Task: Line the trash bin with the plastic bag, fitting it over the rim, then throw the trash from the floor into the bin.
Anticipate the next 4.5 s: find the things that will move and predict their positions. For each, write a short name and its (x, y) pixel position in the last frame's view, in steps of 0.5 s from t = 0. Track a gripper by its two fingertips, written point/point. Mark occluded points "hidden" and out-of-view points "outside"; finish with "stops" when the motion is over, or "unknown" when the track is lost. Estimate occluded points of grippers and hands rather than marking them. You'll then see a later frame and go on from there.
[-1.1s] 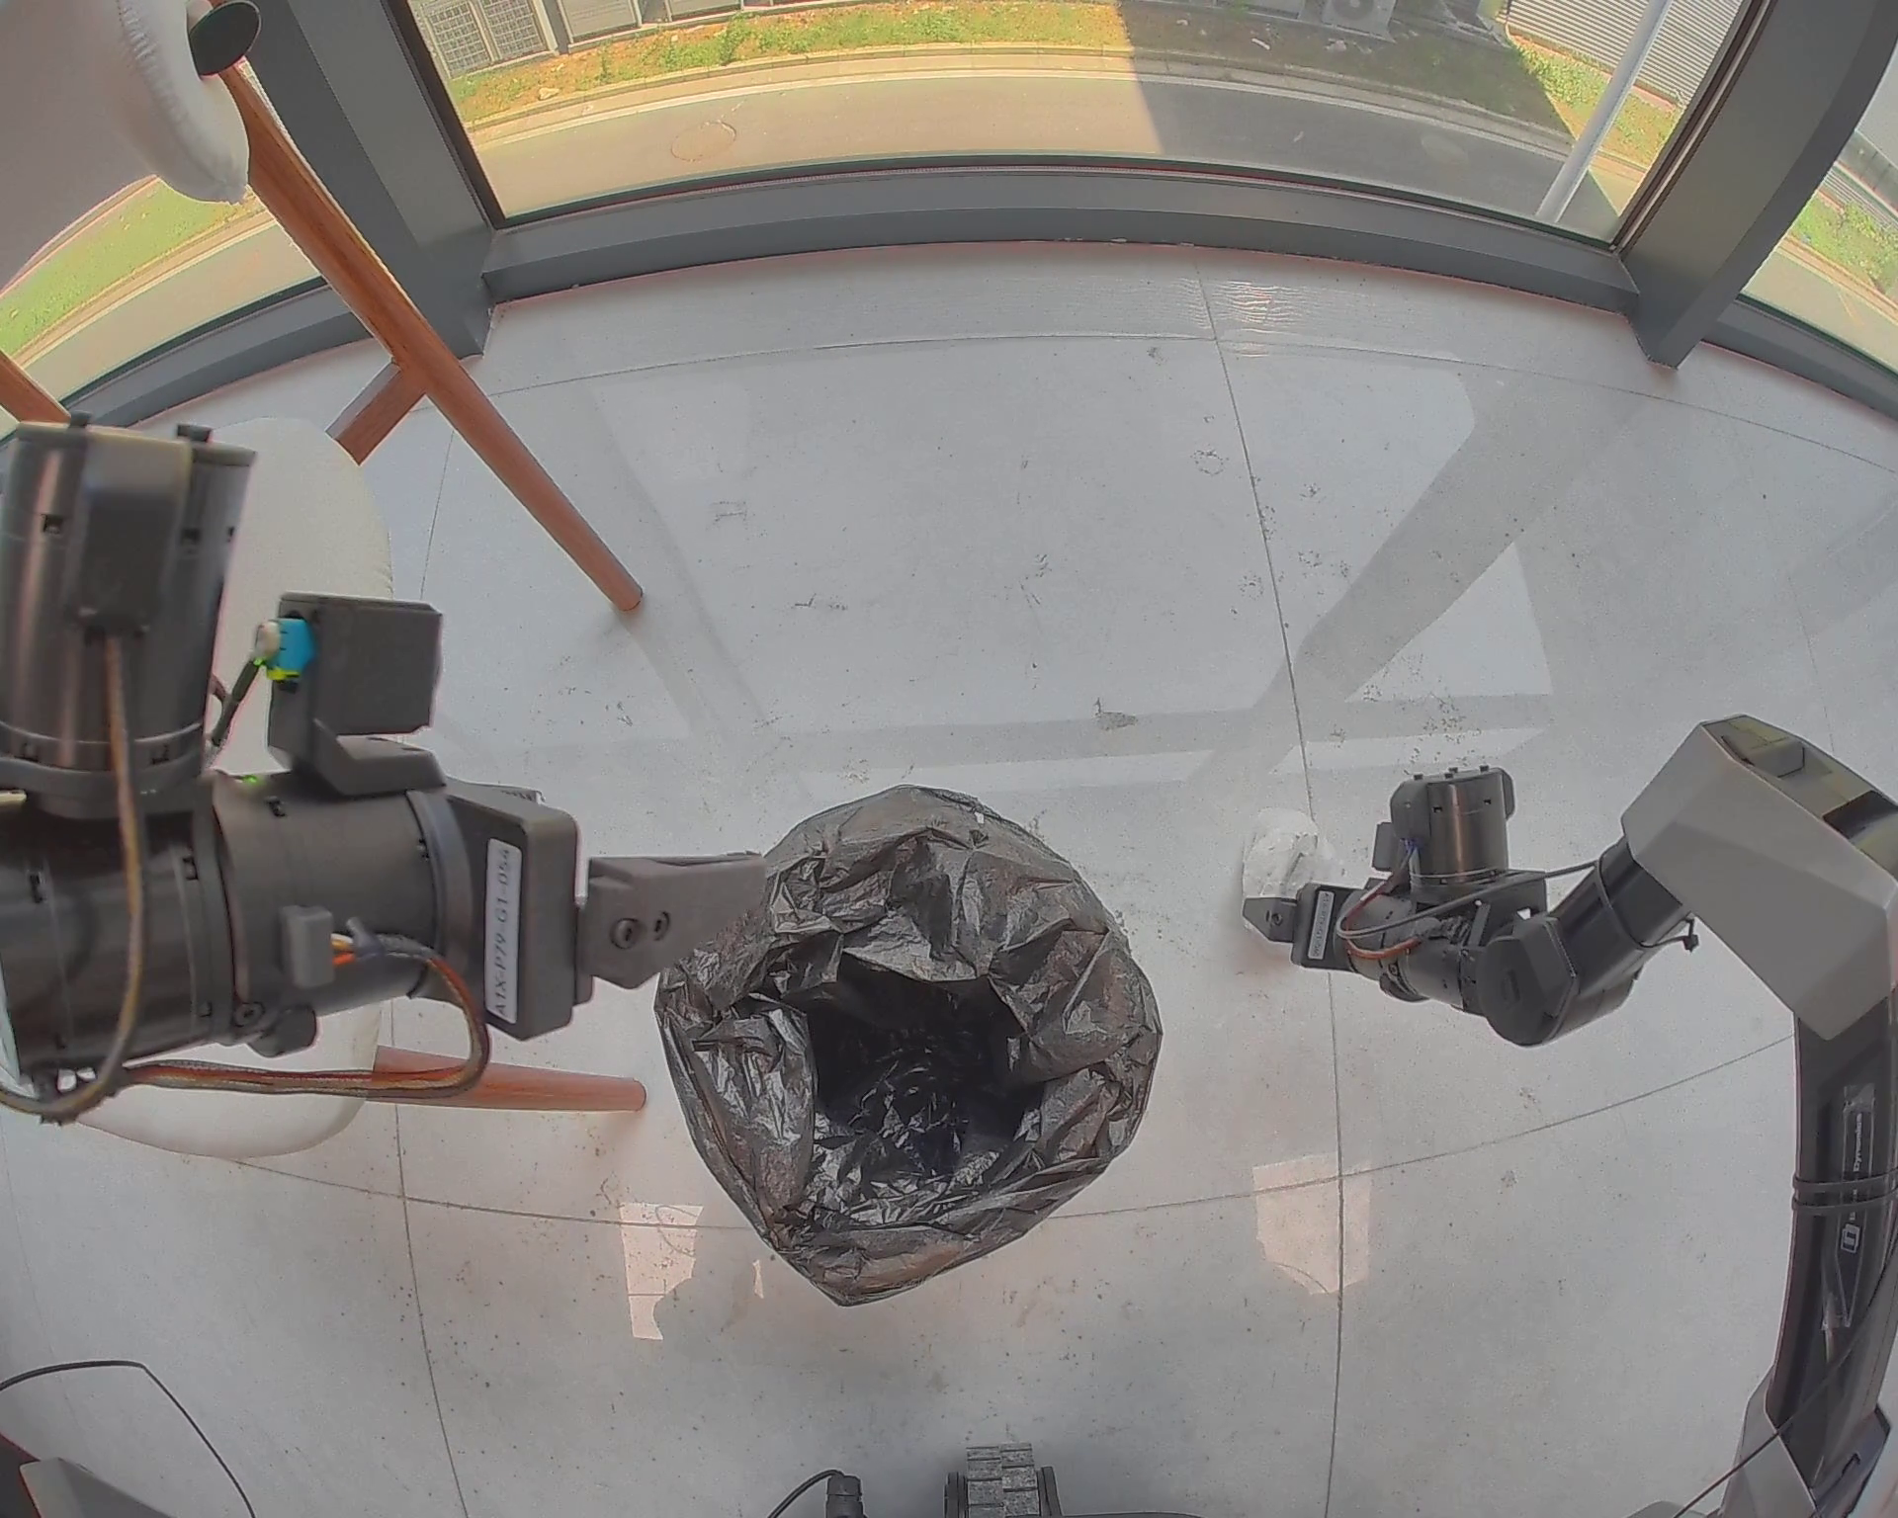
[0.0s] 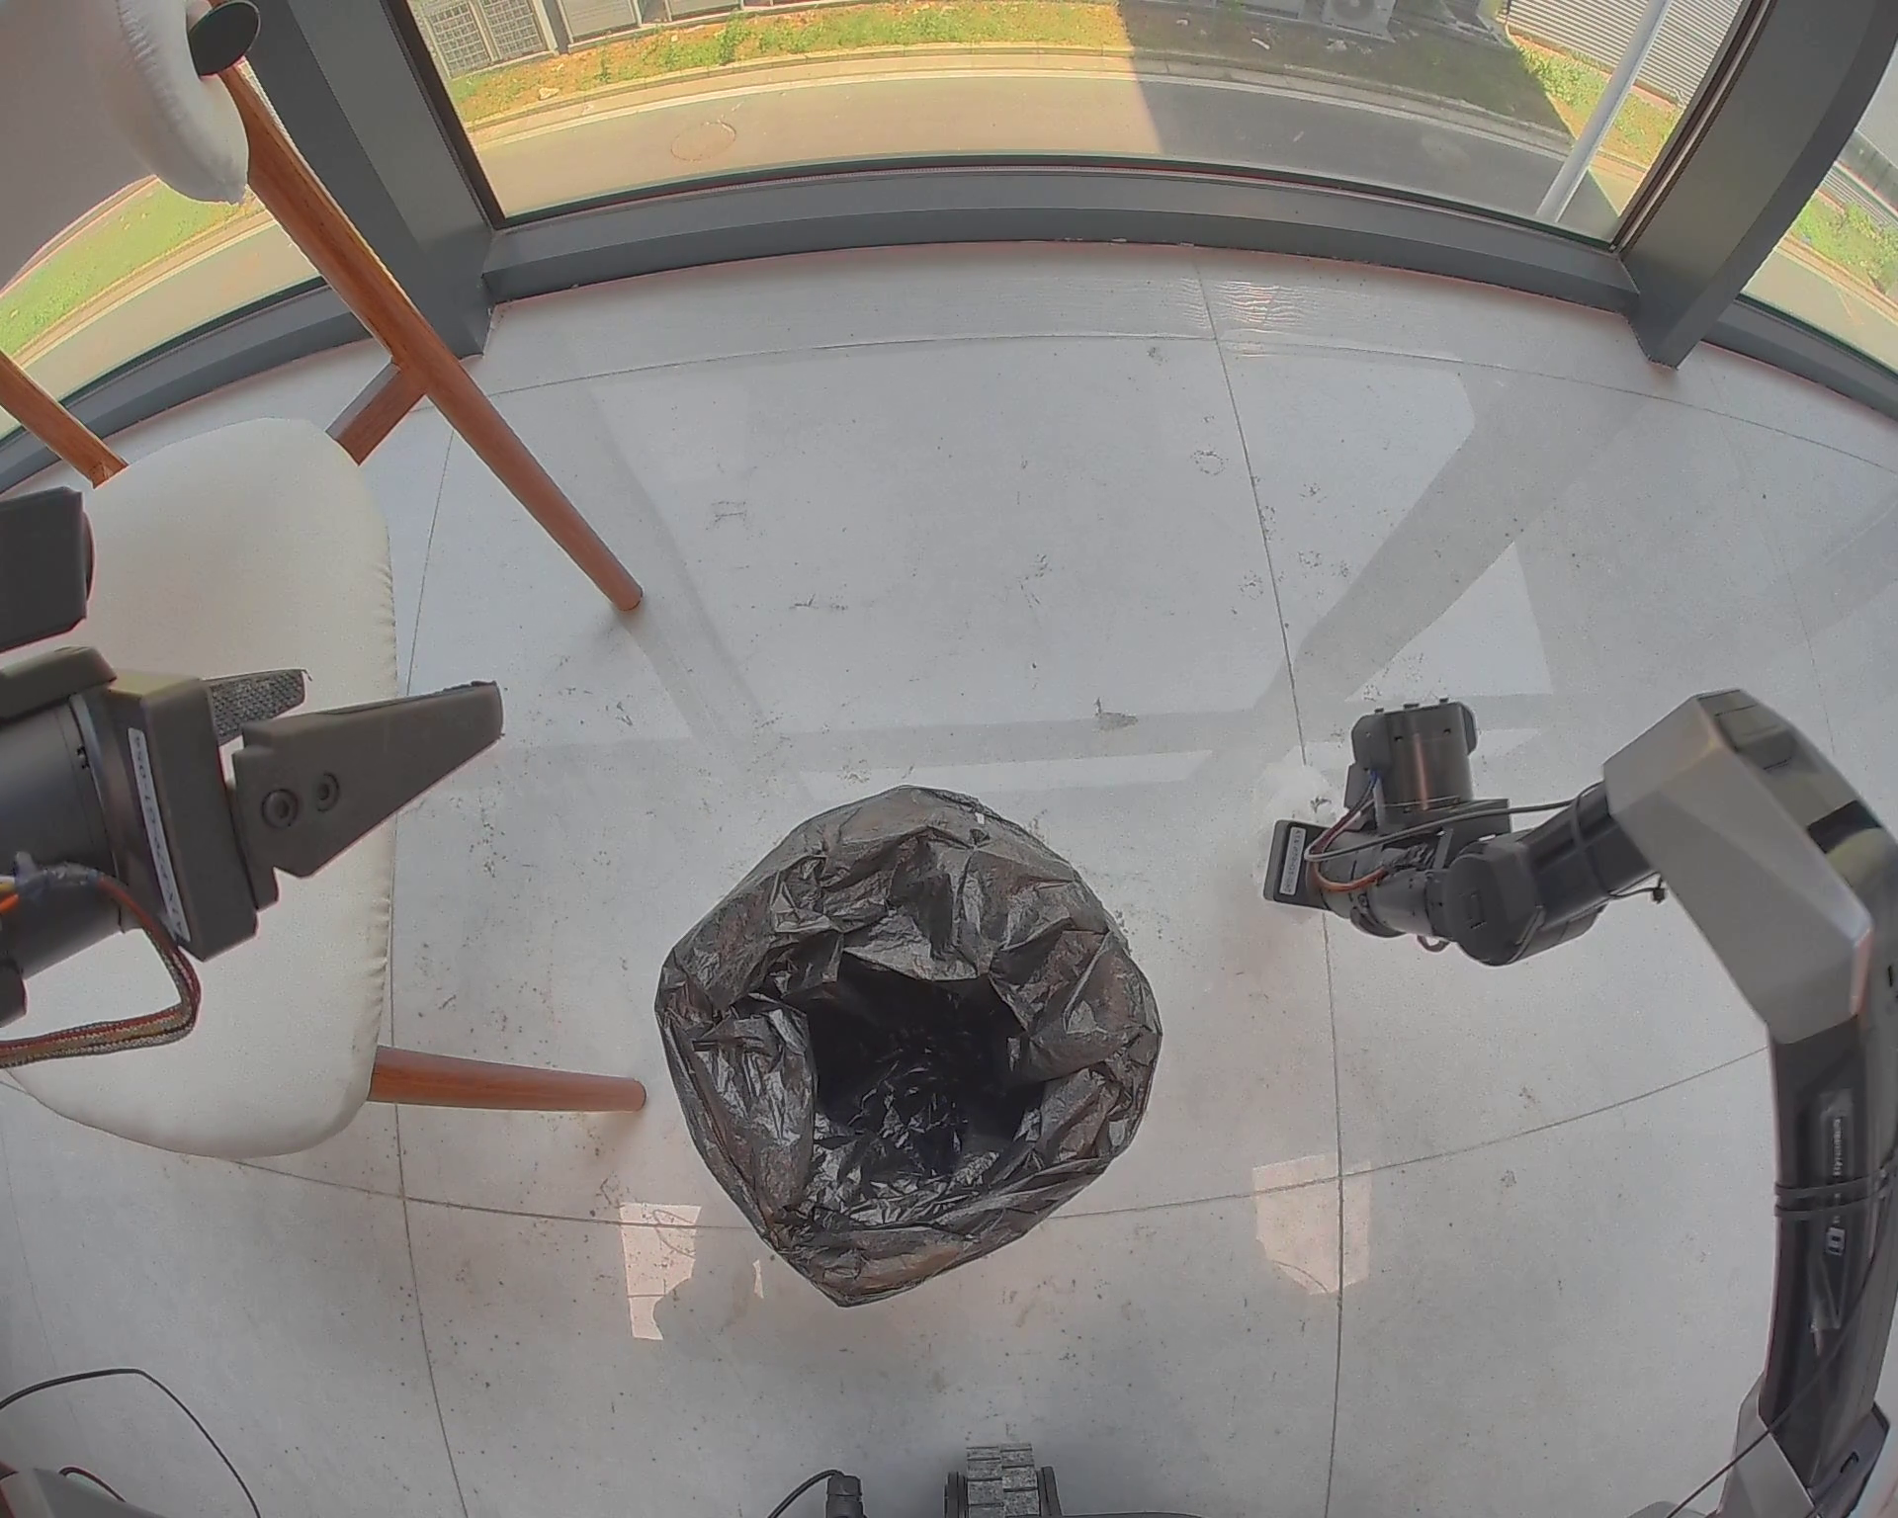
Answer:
crumpled white paper: (1305, 839) (1184, 888) (1063, 936) (961, 978) (934, 990) stops
robot's left gripper: (289, 690)/(479, 707) (201, 705)/(358, 717) (71, 714)/(190, 695) outside outside/(10, 998) (8, 1199)/(106, 1230) (76, 1260)/(191, 1307) (139, 1291)/(275, 1384) (94, 1284)/(229, 1344) (97, 1283)/(232, 1351)
robot's right gripper: (1280, 869)/(1289, 871) (1272, 966)/(1284, 966) (1145, 1088)/(1158, 1082) (905, 1064)/(1086, 1005) (1271, 821)/(1404, 846) (1726, 924)/(1803, 939) (1768, 1247)/(1863, 1193) (1791, 1265)/(1890, 1206) stops

